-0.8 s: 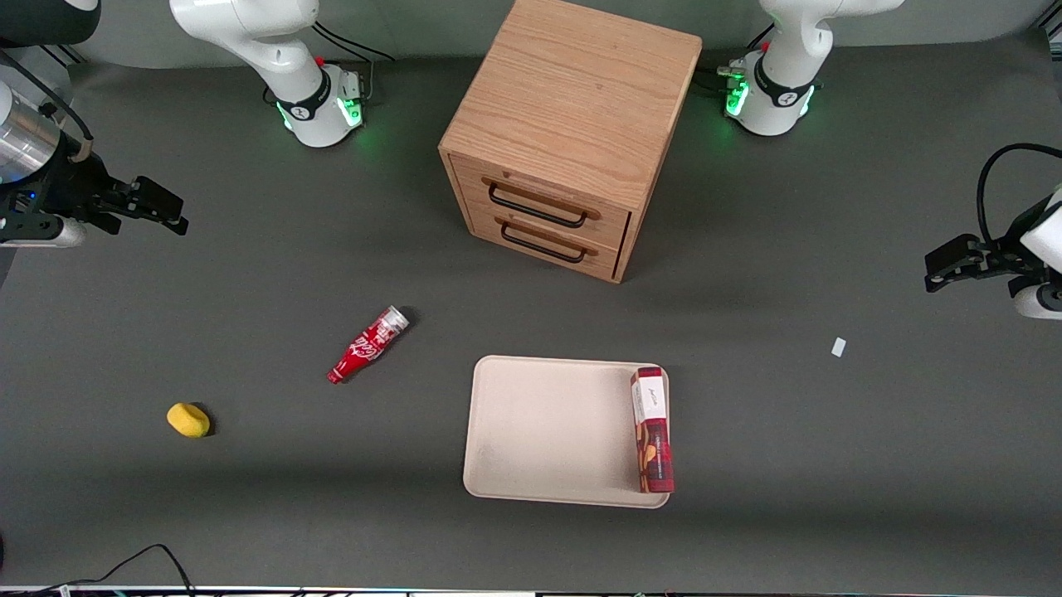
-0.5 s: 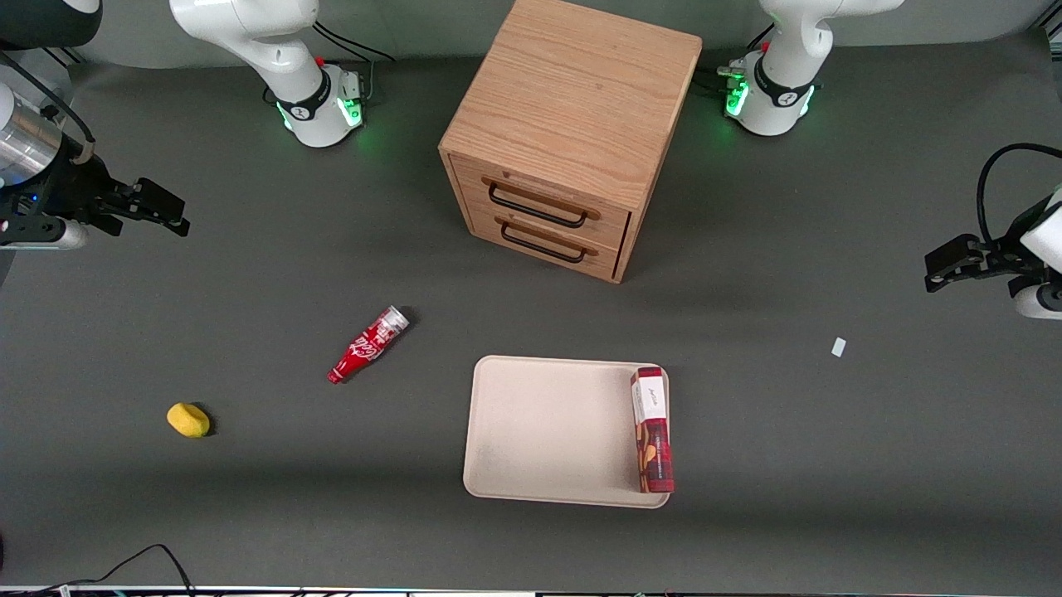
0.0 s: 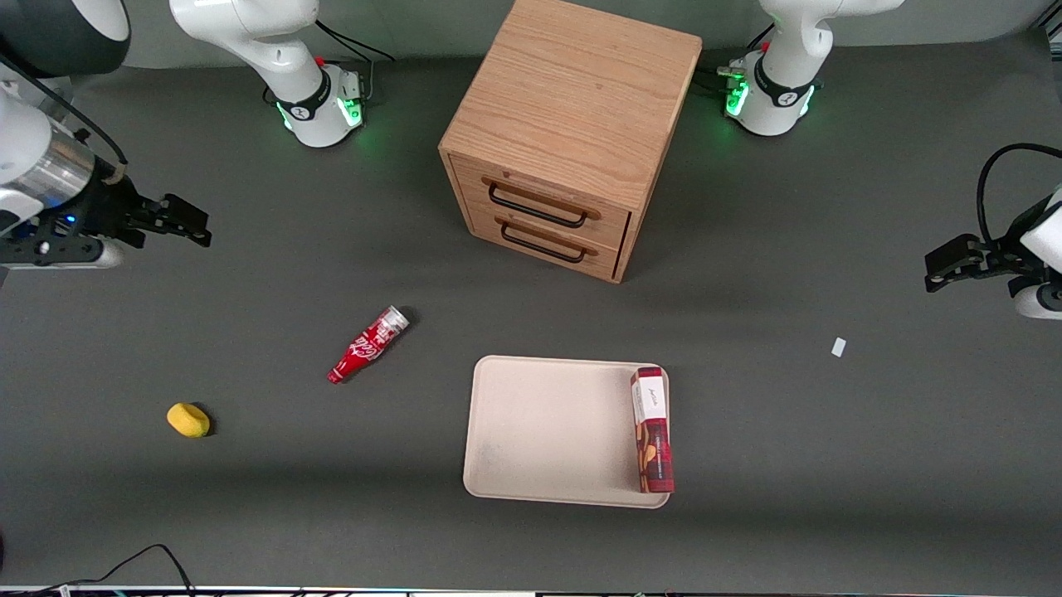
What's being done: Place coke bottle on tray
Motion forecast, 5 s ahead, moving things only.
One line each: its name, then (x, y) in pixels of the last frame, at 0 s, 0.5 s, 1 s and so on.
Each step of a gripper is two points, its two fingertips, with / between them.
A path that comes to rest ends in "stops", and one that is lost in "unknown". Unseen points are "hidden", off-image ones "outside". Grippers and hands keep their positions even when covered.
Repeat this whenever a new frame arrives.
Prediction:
red coke bottle: (370, 343) (370, 343) (370, 343) (370, 343) (370, 344) (369, 347) (361, 360) (368, 373) (434, 387) (492, 396) (496, 405)
gripper: (149, 244)/(210, 242) (236, 277)/(289, 291) (337, 306)/(374, 332) (358, 320)/(388, 348) (355, 327)/(383, 355) (365, 337)/(382, 353) (357, 346)/(376, 362) (340, 366)/(368, 378) (424, 384)/(455, 386) (483, 395)/(512, 391) (484, 411)/(511, 408)

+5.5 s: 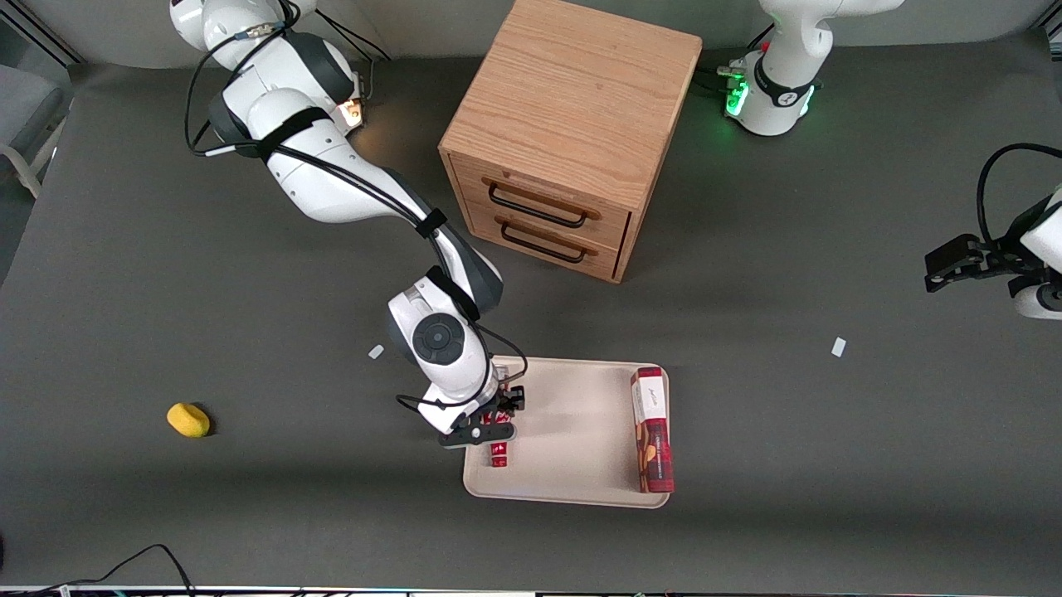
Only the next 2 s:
red coke bottle: (499, 413) (501, 413) (506, 413) (512, 413) (522, 412)
gripper: (482, 416)/(512, 412) (473, 420)/(518, 413) (474, 420)/(518, 414) (461, 434)/(509, 429) (354, 433)/(406, 435)

